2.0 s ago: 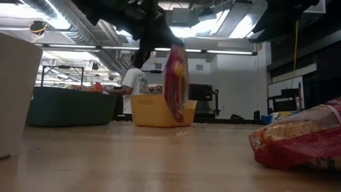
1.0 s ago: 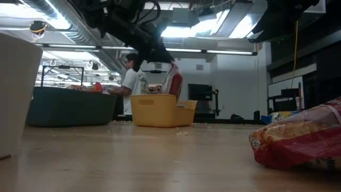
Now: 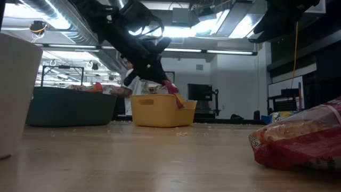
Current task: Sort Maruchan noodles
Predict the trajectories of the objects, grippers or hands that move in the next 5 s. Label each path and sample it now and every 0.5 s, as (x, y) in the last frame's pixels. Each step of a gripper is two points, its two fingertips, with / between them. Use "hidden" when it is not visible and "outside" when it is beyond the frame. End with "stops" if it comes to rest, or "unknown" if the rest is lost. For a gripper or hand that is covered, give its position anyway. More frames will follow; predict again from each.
red Maruchan ramen packet: (170, 96) (164, 97) (160, 96) (156, 98) stops
robot's left gripper: (168, 84)/(169, 83) (156, 85)/(158, 83) (145, 84)/(145, 84) (141, 87)/(141, 87) (141, 87)/(141, 87) (143, 86)/(144, 86) (142, 73)/(142, 72) (171, 30)/(172, 27) (191, 12)/outside (190, 15)/outside (188, 14)/outside
robot's right gripper: (255, 31)/(258, 40) (254, 31)/(257, 40) (236, 34)/(239, 41) (177, 50)/(185, 55) (156, 79)/(163, 81) (167, 97)/(173, 96) (173, 70)/(179, 72) (220, 13)/(216, 26) outside/(285, 12) outside outside/(306, 90)

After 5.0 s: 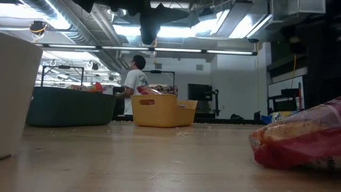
red Maruchan ramen packet: (312, 136) (251, 126) (251, 126) (233, 125) (209, 124) (204, 123) (204, 123) (205, 121) (209, 112) (214, 95) (212, 80)
robot's left gripper: (188, 14)/outside (185, 18)/outside (185, 43)/(186, 26) (183, 52)/(184, 35) (179, 55)/(180, 38) (178, 67)/(175, 49) (181, 101)/(179, 83) (176, 125)/(175, 109) (174, 129)/(175, 120) (195, 99)/(195, 98) (199, 50)/(199, 50)
robot's right gripper: outside/(306, 90) (227, 97)/(217, 89) (265, 8)/(247, 29) (310, 48)/(262, 61) (238, 111)/(223, 100) (250, 57)/(233, 63) (261, 41)/(245, 52) (259, 42)/(244, 53) (257, 43)/(244, 54) (256, 42)/(245, 55) (251, 5)/(246, 24)

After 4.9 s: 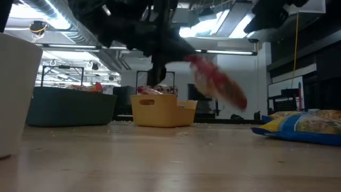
red Maruchan ramen packet: (218, 82) (187, 76) (176, 93) (174, 97) stops
torn blue and yellow ramen packet: (294, 121) (294, 121) (294, 121) (294, 121) (294, 121) (294, 121) (294, 121) (265, 121) (237, 122) (220, 123) (220, 123)
blue and yellow ramen packet: (305, 128) (305, 128) (305, 128) (305, 128) (305, 128) (305, 128) (305, 128) (301, 129) (297, 130) stops
robot's left gripper: (201, 59)/(201, 59) (180, 51)/(180, 51) (165, 86)/(165, 86) (163, 87)/(166, 85) (162, 71)/(163, 68) (157, 27)/(158, 23) outside outside (178, 20)/(179, 13) (180, 69)/(184, 59) (169, 83)/(175, 75)
robot's right gripper: (252, 11)/(245, 29) (253, 8)/(248, 23) (256, 15)/(251, 27) (259, 20)/(253, 31) (275, 36)/(268, 45) (309, 84)/(321, 82) (293, 116)/(304, 112) (212, 56)/(215, 68) (278, 59)/(282, 65) (245, 104)/(257, 110) (204, 82)/(211, 94)

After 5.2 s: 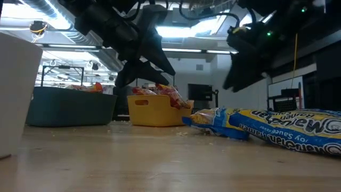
torn blue and yellow ramen packet: (220, 123) (201, 124) (192, 123) (193, 123) (197, 125) (198, 125) (192, 124) hidden hidden hidden hidden
blue and yellow ramen packet: (294, 131) (294, 131) (294, 131) (295, 131) (298, 131) (298, 131) (298, 131) (300, 131) (302, 131) stops
robot's left gripper: (169, 83)/(174, 75) (167, 87)/(174, 78) (165, 104)/(175, 92) (176, 125)/(189, 112) (189, 115)/(200, 96) (185, 125)/(196, 107) (184, 125)/(195, 105) (186, 120)/(191, 113) (194, 86)/(194, 86) outside outside
robot's right gripper: (222, 86)/(231, 90) (223, 115)/(232, 116) (203, 81)/(211, 88) (210, 60)/(218, 69) (241, 88)/(246, 96) (234, 107)/(236, 115) (217, 113)/(220, 122) (215, 98)/(217, 109) (241, 48)/(242, 61) (249, 51)/(250, 61) (249, 51)/(250, 61)

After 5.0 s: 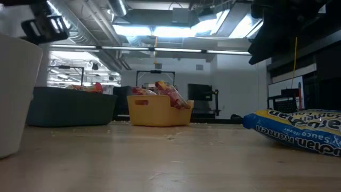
blue and yellow ramen packet: (304, 131) (304, 131) (304, 131) (297, 132) (290, 132) (267, 131) (240, 128) (248, 128) (248, 129) (253, 129) (239, 128)
robot's left gripper: outside outside outside outside (141, 13)/outside (173, 57)/(175, 41) (186, 106)/(196, 88) (194, 130)/(210, 105) (199, 129)/(217, 105) (198, 135)/(216, 112) (200, 134)/(219, 109)
robot's right gripper: (249, 51)/(250, 61) (249, 51)/(250, 61) (254, 55)/(255, 65) (299, 93)/(297, 103) outside (281, 118)/(276, 129) (264, 117)/(262, 126) (256, 114)/(256, 122) (235, 97)/(238, 108) (308, 107)/(303, 119) (274, 133)/(273, 139)

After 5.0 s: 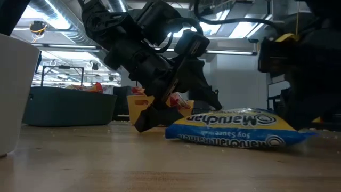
blue and yellow ramen packet: (239, 128) (241, 126) (247, 78) hidden hidden hidden (4, 36) stops
robot's left gripper: (200, 134)/(219, 109) (204, 127)/(217, 110) (222, 89)/(223, 87) outside outside outside outside outside outside outside outside
robot's right gripper: (274, 133)/(273, 139) (268, 132)/(267, 138) (296, 106)/(290, 114) (294, 89)/(289, 98) (288, 88)/(283, 95) (289, 88)/(284, 95) (292, 89)/(285, 96) (294, 88)/(286, 96) (278, 10)/(262, 27) outside (284, 3)/(277, 22)

